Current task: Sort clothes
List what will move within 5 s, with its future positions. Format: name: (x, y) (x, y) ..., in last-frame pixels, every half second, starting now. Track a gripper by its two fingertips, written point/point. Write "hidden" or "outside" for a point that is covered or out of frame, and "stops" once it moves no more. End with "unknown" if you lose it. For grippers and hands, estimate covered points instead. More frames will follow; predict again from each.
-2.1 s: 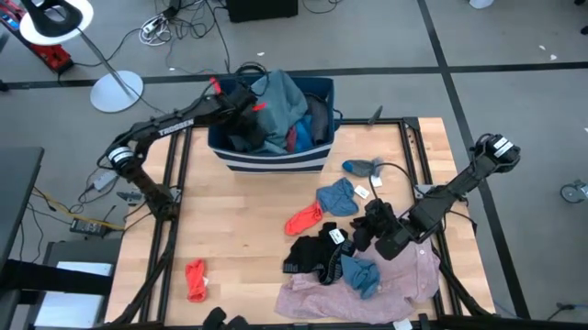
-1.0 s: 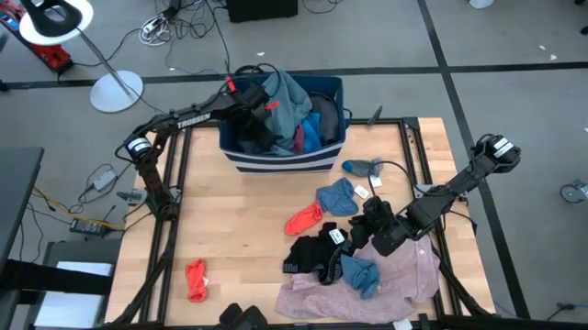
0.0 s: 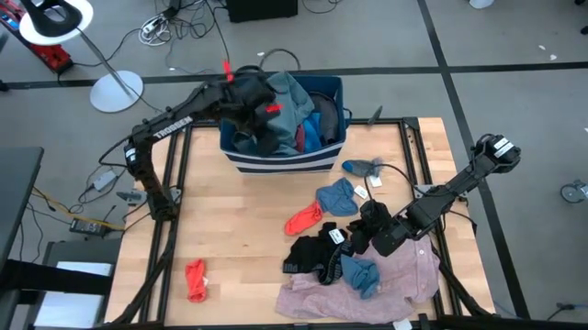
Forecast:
blue sock: (361, 274) (361, 274) (361, 274) (361, 274) (361, 275) (351, 259) (319, 213) (303, 144) (302, 114) (303, 110) (301, 121)
robot's left gripper: (270, 132)/(275, 141) (274, 169)/(277, 180) (271, 214)/(274, 225) (257, 227)/(260, 238) (251, 232)/(254, 242) (249, 236)/(250, 246) (244, 235)/(243, 245) (236, 233)/(235, 242) (234, 230)/(233, 240) (236, 224)/(235, 234) (237, 217)/(236, 227)
robot's right gripper: (348, 228)/(350, 225) (342, 235)/(344, 230) (343, 246)/(344, 241) (355, 269)/(355, 264) (353, 272)/(353, 272) (339, 253)/(339, 253) (318, 195)/(318, 195) (298, 118)/(298, 118) (302, 76)/(302, 76) (301, 91)/(301, 91) (302, 114)/(307, 110)

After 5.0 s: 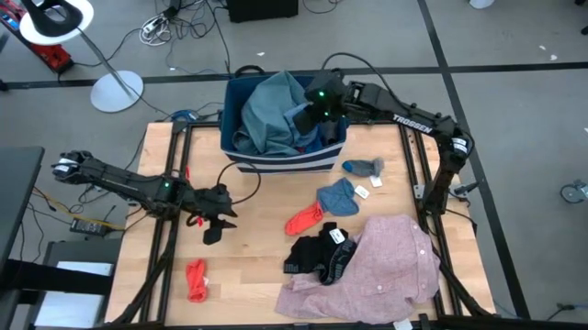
blue sock with white tag: (338, 197) (338, 197) (338, 197) (338, 197) (338, 197) (338, 197) (337, 196) (338, 187) (336, 153) (326, 142) (316, 131)
robot's right gripper: (302, 114)/(308, 110) (315, 111)/(325, 104) (340, 147)/(348, 139) (342, 194)/(348, 187) (338, 199)/(346, 192) (337, 202)/(346, 193) (339, 199)/(341, 197) (340, 192)/(340, 192) (343, 153)/(343, 153) (316, 110)/(316, 110) (300, 110)/(302, 108)

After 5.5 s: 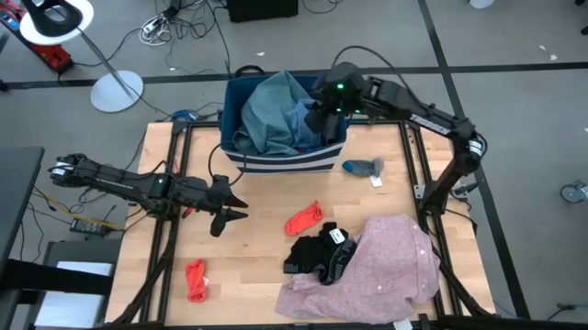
red sock with white tag: (196, 280) (196, 280) (196, 280) (196, 280) (196, 280) (196, 283) (197, 286) (198, 290) (216, 272) (241, 237) (247, 188)
robot's left gripper: (248, 207)/(248, 216) (248, 204)/(249, 212) (229, 211)/(231, 215) (212, 225)/(216, 228) (206, 247)/(210, 250) (191, 260)/(195, 264) (192, 261)/(196, 265) (197, 270)/(197, 270) (208, 264)/(208, 264) (233, 230)/(233, 230) (252, 164)/(252, 164)
robot's right gripper: (305, 107)/(311, 99) (339, 123)/(345, 115) (354, 145)/(362, 137) (347, 174)/(355, 167) (337, 199)/(345, 194) (336, 210)/(343, 204) (335, 212)/(342, 207) (336, 213)/(343, 207) (334, 227)/(340, 221) (336, 235)/(341, 229) (342, 230)/(346, 224)

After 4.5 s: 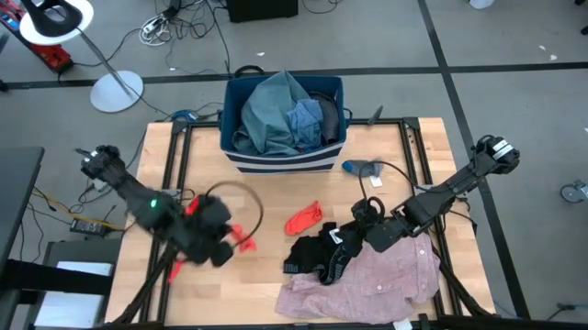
red sock with white tag: (241, 237) (247, 188) (253, 138) (254, 119) (246, 130) (240, 137) stops
robot's left gripper: (233, 230)/(233, 230) (252, 164)/(252, 164) (249, 114)/(249, 114) (245, 106)/(245, 106) (242, 103)/(246, 107) (248, 109)/(253, 115) (266, 148)/(269, 155) (256, 186)/(259, 193) (249, 198)/(250, 206) (233, 207)/(233, 214) (239, 211)/(239, 218)
robot's right gripper: (336, 235)/(341, 229) (342, 230)/(346, 224) (340, 226)/(344, 219) (339, 224)/(343, 217) (339, 222)/(343, 215) (339, 222)/(343, 215) (337, 224)/(341, 217) (334, 227)/(338, 221) (326, 227)/(330, 221) (322, 225)/(324, 219) (317, 209)/(320, 203)

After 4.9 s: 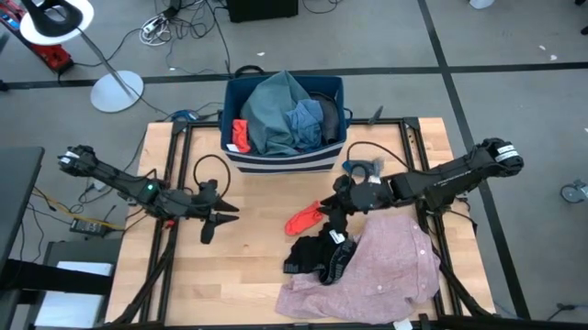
red sock: (304, 218) (304, 218) (304, 218) (304, 218) (305, 219) (307, 221) (313, 213) (330, 167) (314, 125) (306, 125) (306, 127)
robot's right gripper: (317, 210)/(320, 204) (312, 191)/(314, 184) (303, 201)/(305, 194) (313, 207)/(318, 202) (318, 208)/(323, 204) (318, 215)/(318, 215) (329, 209)/(329, 209) (338, 163)/(338, 163) (327, 109)/(327, 109) (311, 116)/(311, 116) (306, 120)/(307, 119)

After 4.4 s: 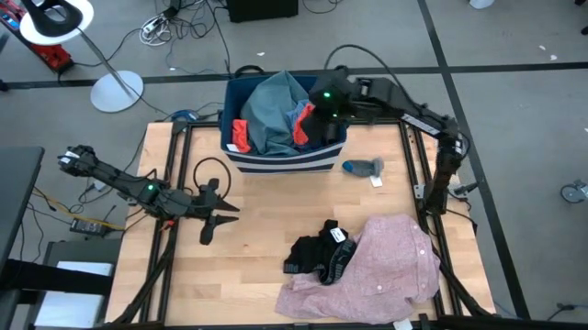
robot's right gripper: (313, 114)/(313, 114) (307, 120)/(307, 120) (305, 119)/(309, 115) (313, 111)/(321, 105) (345, 123)/(353, 116) (359, 162)/(368, 155) (376, 184)/(386, 181) (373, 171)/(382, 170) (371, 170)/(379, 169) (376, 173)/(376, 173) (383, 163)/(383, 163)

